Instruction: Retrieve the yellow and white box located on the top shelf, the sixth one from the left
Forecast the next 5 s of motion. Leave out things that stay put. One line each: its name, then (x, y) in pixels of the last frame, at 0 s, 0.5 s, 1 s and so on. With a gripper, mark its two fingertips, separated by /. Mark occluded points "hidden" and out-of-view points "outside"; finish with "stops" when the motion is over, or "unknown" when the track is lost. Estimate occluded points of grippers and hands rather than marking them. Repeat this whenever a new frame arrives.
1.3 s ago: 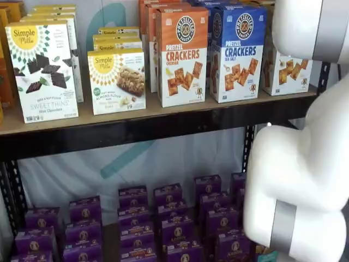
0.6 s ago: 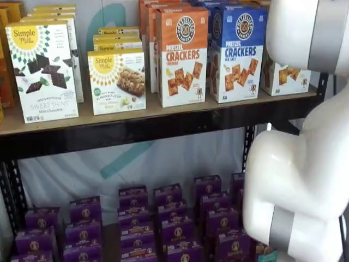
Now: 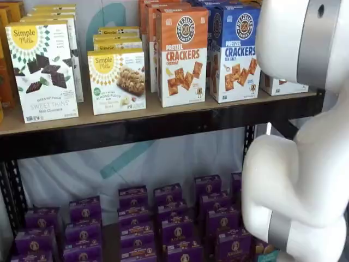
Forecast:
robot gripper: (281, 46)/(335, 44) (285, 33)/(335, 32) (287, 25)/(333, 23) (288, 21)/(332, 20) (289, 19)/(330, 19) (291, 18)/(328, 18) (293, 19)/(326, 19) (294, 19)/(326, 19) (295, 19)/(326, 19) stops

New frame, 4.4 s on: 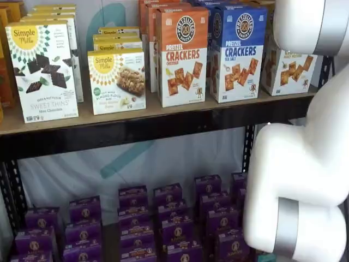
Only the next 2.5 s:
yellow and white pretzel cracker box: (293, 49) (295, 49) (299, 52) (305, 60) (298, 78) (290, 91)
robot gripper: (295, 20)/(326, 20) (297, 20)/(327, 20) (300, 24)/(331, 24) (305, 31)/(338, 31) (300, 47)/(335, 47) (293, 61)/(330, 60)

